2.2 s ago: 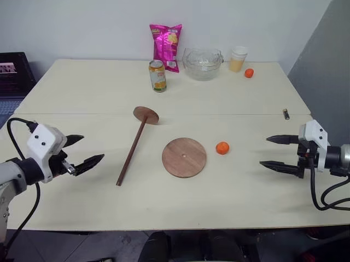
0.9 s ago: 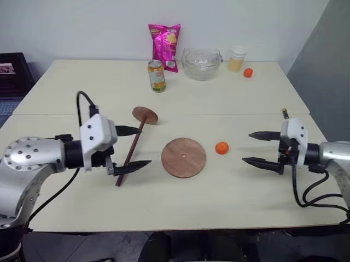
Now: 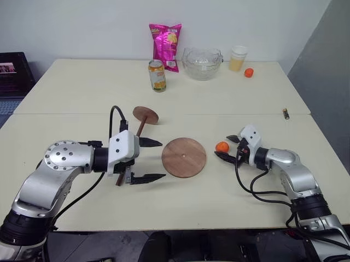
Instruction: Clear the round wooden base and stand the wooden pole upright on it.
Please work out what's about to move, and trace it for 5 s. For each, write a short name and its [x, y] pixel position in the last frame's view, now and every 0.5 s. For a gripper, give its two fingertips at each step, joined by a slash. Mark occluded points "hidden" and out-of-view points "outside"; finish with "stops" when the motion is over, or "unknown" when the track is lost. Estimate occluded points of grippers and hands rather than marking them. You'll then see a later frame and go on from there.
small orange tangerine: [222, 148] [227, 146] [255, 145] [276, 145] [277, 145] hidden [277, 145] stops
wooden pole with disc top: [138, 136] [138, 136] [138, 136] [138, 136] [138, 136] [138, 136] [138, 136] [138, 136] [136, 134] [134, 130] [141, 115]
left gripper: [162, 145]/[166, 175] [167, 144]/[170, 174] [180, 139]/[184, 169] [181, 127]/[187, 155] [147, 117]/[160, 138] [118, 128]/[135, 138] [127, 135]/[139, 141] [136, 135]/[144, 141] [138, 134]/[142, 137] [138, 130]/[142, 133] [146, 117]/[150, 120]
right gripper: [226, 137]/[214, 152] [229, 141]/[220, 148] [257, 140]/[248, 146] [283, 135]/[268, 142] [267, 129]/[252, 146] [221, 138]/[217, 167] [202, 151]/[202, 184] [199, 152]/[198, 187] [201, 149]/[199, 183] [208, 144]/[205, 176] [217, 136]/[212, 166]

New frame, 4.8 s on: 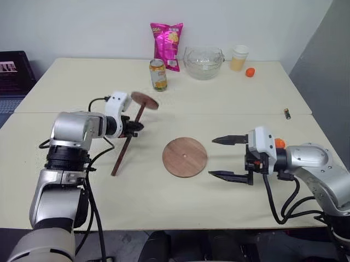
wooden pole with disc top: [135, 123] [149, 102] [171, 92] [190, 93] [192, 101] [190, 103] [192, 104] [192, 105] [187, 109] stops
left gripper: [140, 124]/[144, 127] [156, 107]/[160, 109] [180, 99]/[184, 102] [198, 99]/[202, 103] [199, 106]/[204, 109] [198, 108]/[202, 111] [199, 109]/[203, 112] [199, 110]/[203, 113] [195, 114]/[199, 117] [194, 112]/[198, 115] [192, 112]/[196, 116]
right gripper: [212, 141]/[208, 172] [226, 129]/[217, 158] [234, 123]/[221, 150] [234, 134]/[220, 159] [230, 139]/[217, 165] [229, 142]/[217, 167] [229, 143]/[217, 168] [230, 146]/[218, 172] [230, 147]/[218, 173] [230, 146]/[218, 172] [230, 144]/[218, 169]

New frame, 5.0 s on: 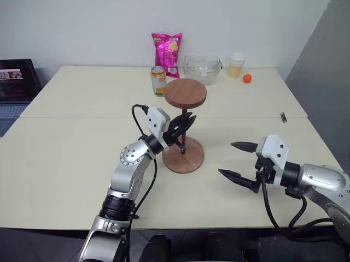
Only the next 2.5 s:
wooden pole with disc top: [185, 108] [184, 109] [177, 106] stops
left gripper: [192, 112]/[196, 116] [191, 112]/[195, 116] [180, 136]/[188, 142] [165, 133]/[176, 143] [150, 129]/[164, 144] [132, 128]/[148, 146]
right gripper: [230, 144]/[218, 169] [230, 142]/[218, 168] [230, 142]/[217, 168] [231, 140]/[218, 165] [232, 137]/[220, 162] [235, 135]/[223, 160]

